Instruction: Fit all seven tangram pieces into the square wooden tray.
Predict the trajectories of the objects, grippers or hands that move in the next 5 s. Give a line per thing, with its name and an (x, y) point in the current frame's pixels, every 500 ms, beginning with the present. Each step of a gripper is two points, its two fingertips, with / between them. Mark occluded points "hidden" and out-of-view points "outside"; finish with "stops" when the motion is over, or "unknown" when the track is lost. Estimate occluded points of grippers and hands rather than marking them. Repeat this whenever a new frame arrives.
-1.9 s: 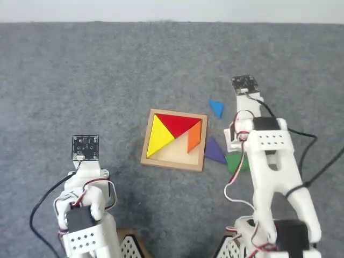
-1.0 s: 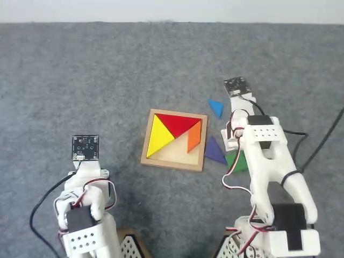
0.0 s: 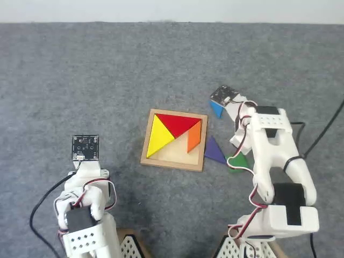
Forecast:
small tan triangle: hidden hidden hidden (251, 137) (250, 137) hidden hidden hidden (228, 133) hidden (182, 142)
right gripper: (246, 146)/(256, 136) (249, 145)/(255, 130) (249, 141)/(257, 130) (248, 137)/(260, 129) (245, 140)/(257, 132) (245, 142)/(255, 133) (239, 140)/(248, 132) (230, 137)/(240, 130) (217, 135)/(227, 130) (187, 139)/(197, 136) (181, 140)/(192, 140)

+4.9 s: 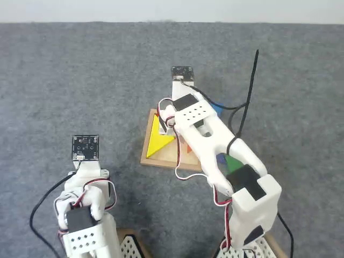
right gripper: (176, 141)/(187, 141) (199, 135)/(210, 135) (221, 129)/(234, 130) (238, 131)/(251, 131) (252, 138)/(263, 137) (249, 142)/(261, 141) (244, 145)/(257, 143) (239, 151)/(253, 147) (233, 158)/(249, 153) (229, 163)/(247, 157) (228, 164)/(246, 157)

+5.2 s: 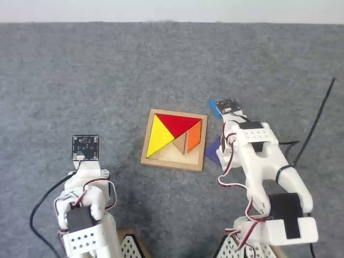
square wooden tray: (174, 140) (174, 140) (174, 140) (174, 140) (175, 139) (180, 132) stops
large yellow triangle: (159, 137) (159, 137) (159, 137) (159, 137) (159, 137) hidden (163, 131) stops
large red triangle: (177, 124) hidden hidden hidden (178, 122) (180, 116) (180, 116) hidden hidden hidden (180, 116)
orange parallelogram: (194, 137) hidden hidden hidden (195, 134) (198, 126) (198, 126) hidden hidden hidden hidden
right gripper: (227, 164)/(246, 157) (207, 161)/(225, 153) (187, 159)/(203, 149) (171, 158)/(185, 146) (171, 161)/(182, 147) (173, 154)/(186, 140) (174, 151)/(188, 139) (174, 151)/(188, 139) (174, 152)/(188, 139) (174, 148)/(189, 135) (186, 150)/(200, 138)

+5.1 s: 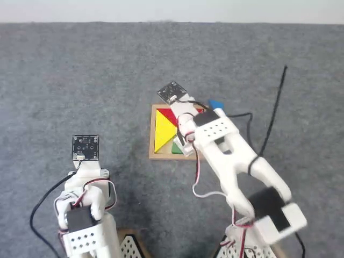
right gripper: (189, 151)/(203, 139) (182, 156)/(195, 143) (180, 149)/(193, 140) (187, 146)/(199, 139) (193, 147)/(203, 141) (190, 146)/(199, 140) (187, 144)/(195, 138) (180, 146)/(189, 141) (171, 153)/(181, 147) (171, 151)/(185, 147) (171, 149)/(187, 144)

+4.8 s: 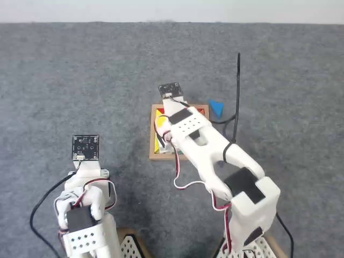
large red triangle: (180, 116) (175, 115) (171, 114) hidden hidden (171, 114) stops
orange parallelogram: (198, 126) hidden hidden hidden hidden hidden hidden hidden (191, 121) stops
right gripper: (170, 150)/(187, 146) (171, 147)/(187, 141) (172, 145)/(187, 136) (176, 146)/(185, 134) (180, 144)/(184, 131) (181, 140)/(187, 129) (183, 138)/(189, 129) (185, 138)/(191, 128) (220, 123)/(231, 116) (215, 144)/(229, 139) (207, 150)/(225, 149)

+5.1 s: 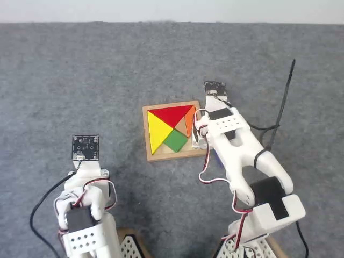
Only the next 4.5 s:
purple triangle: (221, 150) (218, 150) (206, 145) (194, 139) (185, 134) (187, 138) (187, 140) (189, 141) (190, 142) (192, 142)
right gripper: (206, 149)/(225, 149) (210, 147)/(225, 148) (201, 141)/(212, 142) (191, 135)/(199, 136) (183, 131)/(189, 132) (184, 132)/(191, 133) (188, 131)/(198, 132) (187, 131)/(199, 130) (182, 131)/(194, 129) (177, 132)/(189, 127)

